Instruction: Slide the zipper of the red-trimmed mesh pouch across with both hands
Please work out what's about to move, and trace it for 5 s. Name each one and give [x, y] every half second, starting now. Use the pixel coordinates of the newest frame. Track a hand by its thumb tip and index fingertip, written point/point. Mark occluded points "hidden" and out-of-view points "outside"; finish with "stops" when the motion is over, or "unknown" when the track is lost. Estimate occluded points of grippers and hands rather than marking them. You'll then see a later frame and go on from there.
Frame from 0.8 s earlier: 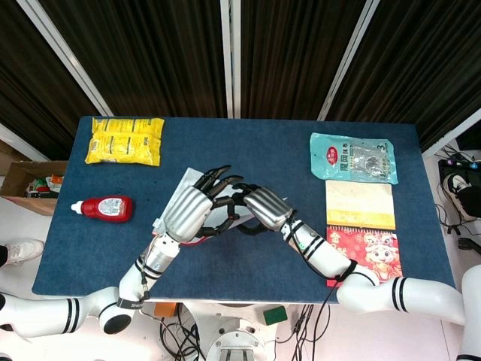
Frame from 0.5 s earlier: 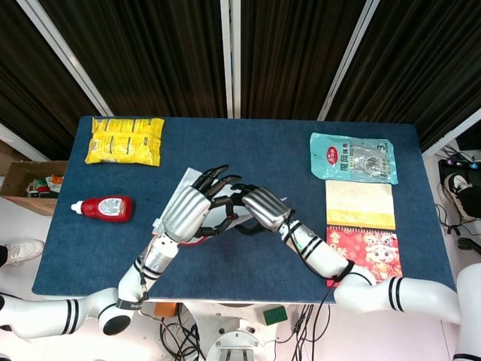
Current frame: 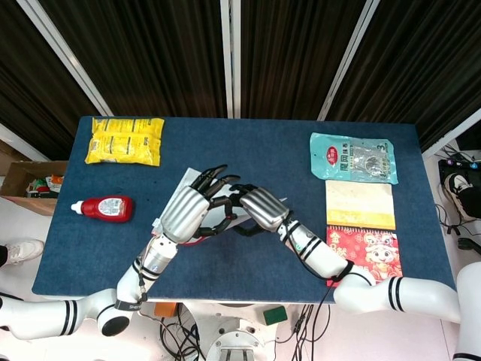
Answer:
red-trimmed mesh pouch: [211, 205] [210, 204] [210, 202] [212, 202] [215, 201] [220, 200] [227, 201] [234, 204] [240, 206] [243, 207] [245, 210]
left robot hand: [230, 219]/[229, 214] [228, 219]/[228, 214] [225, 219]/[224, 214] [218, 218]/[216, 213] [217, 220]/[214, 216] [218, 220]/[214, 217] [221, 219]/[217, 215] [222, 219]/[219, 215] [219, 217]/[216, 213] [210, 212]/[207, 209] [193, 205]/[191, 201]
right robot hand: [233, 227]/[232, 209] [233, 227]/[232, 212] [234, 226]/[233, 216] [237, 225]/[236, 217] [240, 224]/[238, 215] [243, 225]/[240, 215] [243, 229]/[242, 221] [245, 235]/[244, 227] [249, 239]/[249, 231] [258, 244]/[258, 236] [271, 251]/[272, 244]

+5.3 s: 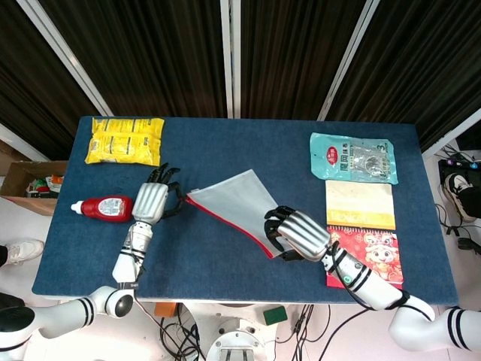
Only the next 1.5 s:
left robot hand: [181, 201]/[180, 196] [172, 195]/[170, 190] [170, 193]/[170, 178] [160, 195]/[156, 169]
right robot hand: [280, 255]/[283, 250] [280, 258]/[283, 253] [269, 256]/[270, 251] [270, 267]/[249, 243]

